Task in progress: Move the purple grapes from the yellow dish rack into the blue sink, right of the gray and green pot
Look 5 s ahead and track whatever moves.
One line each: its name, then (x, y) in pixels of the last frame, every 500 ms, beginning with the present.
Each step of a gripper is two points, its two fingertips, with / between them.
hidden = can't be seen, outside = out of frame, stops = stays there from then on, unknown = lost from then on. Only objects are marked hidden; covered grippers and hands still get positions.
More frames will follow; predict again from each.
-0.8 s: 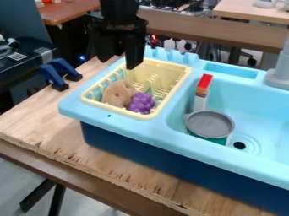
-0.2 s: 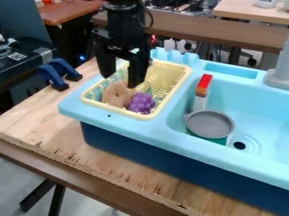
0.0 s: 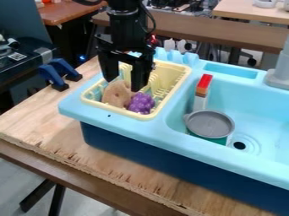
purple grapes: (141, 105) (141, 105) (141, 105) (138, 105) (137, 94) (137, 67) (152, 42) (225, 41) (268, 73) (259, 94) (260, 115)
black robot gripper: (109, 81)/(135, 92) (116, 92)/(142, 102) (128, 100)/(153, 110) (121, 108)/(146, 115) (117, 102)/(141, 108) (117, 75)/(138, 81) (131, 50)/(150, 57) (204, 50)/(226, 57) (246, 84)/(272, 93) (239, 103)/(261, 111) (240, 124)/(260, 132)

